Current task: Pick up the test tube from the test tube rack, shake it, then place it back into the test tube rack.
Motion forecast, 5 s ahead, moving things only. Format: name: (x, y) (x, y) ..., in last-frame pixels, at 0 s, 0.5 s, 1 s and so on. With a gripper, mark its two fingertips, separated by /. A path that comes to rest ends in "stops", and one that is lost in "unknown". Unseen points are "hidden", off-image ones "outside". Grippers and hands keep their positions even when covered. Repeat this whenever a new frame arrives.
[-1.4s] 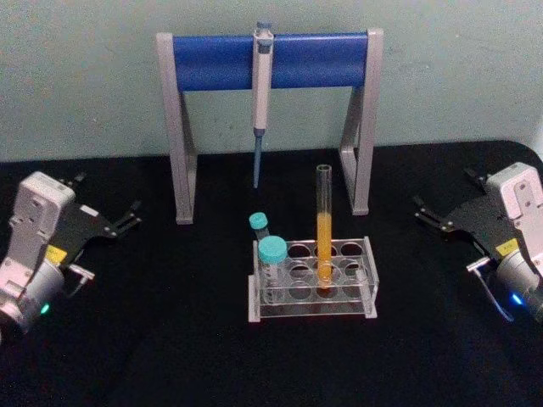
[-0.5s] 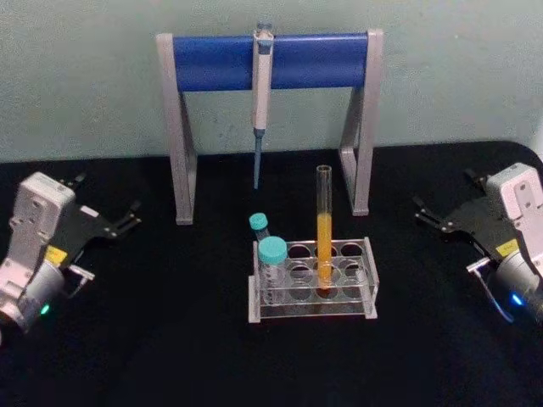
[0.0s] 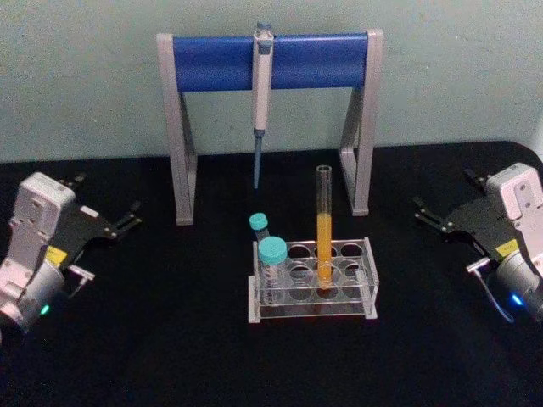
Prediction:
right gripper: (416, 200)/(467, 172) (415, 197)/(467, 169) (414, 194)/(466, 166) (407, 192)/(456, 164) (381, 209)/(424, 176) (349, 223)/(385, 188) (323, 225)/(357, 192) (310, 219)/(344, 188) (307, 216)/(341, 186) (308, 216)/(341, 186) (313, 215)/(338, 192)

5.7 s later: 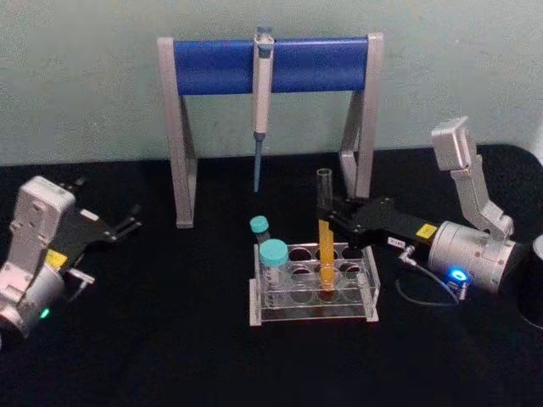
glass test tube with orange liquid: (326, 230) (327, 224) (334, 196) (344, 158) (342, 170) (341, 182) (354, 177) (360, 155) (361, 172) (361, 199) (376, 177)
right gripper: (320, 215)/(331, 203) (322, 208)/(333, 196) (330, 183)/(343, 170) (341, 149)/(357, 134) (341, 162)/(355, 146) (341, 175)/(353, 157) (353, 169)/(365, 152) (358, 144)/(370, 129) (359, 162)/(370, 145) (358, 190)/(369, 170) (371, 169)/(383, 153)

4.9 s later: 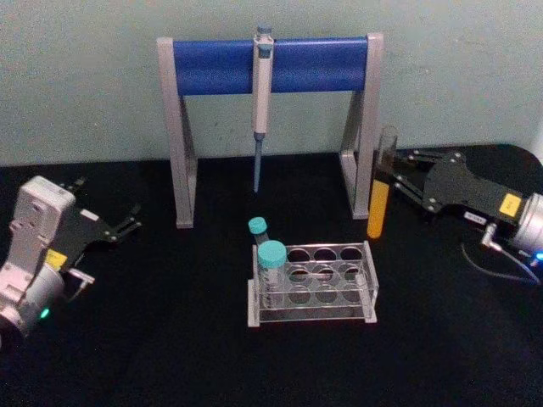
glass test tube with orange liquid: (382, 182) (354, 155) (358, 173) (363, 184) (357, 168) (350, 158) (342, 172) (334, 193) (330, 208) (328, 221) (327, 229)
right gripper: (377, 175)/(388, 159) (351, 145)/(364, 130) (355, 159)/(368, 142) (360, 168)/(372, 150) (355, 154)/(367, 137) (349, 145)/(361, 130) (339, 161)/(352, 146) (330, 182)/(343, 167) (326, 197)/(338, 182) (323, 210)/(335, 196) (322, 218)/(334, 204)

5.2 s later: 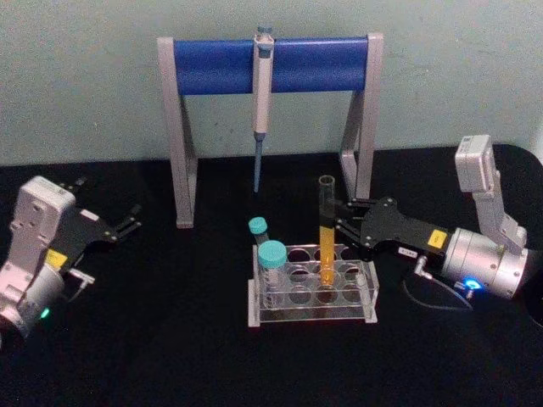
right gripper: (322, 220)/(333, 206) (322, 223)/(333, 209) (321, 223)/(333, 209) (317, 226)/(334, 202) (314, 228)/(336, 196) (311, 231)/(338, 190) (343, 208)/(381, 175) (376, 184)/(425, 160) (382, 185)/(433, 162) (382, 192)/(432, 169) (382, 200)/(431, 176)

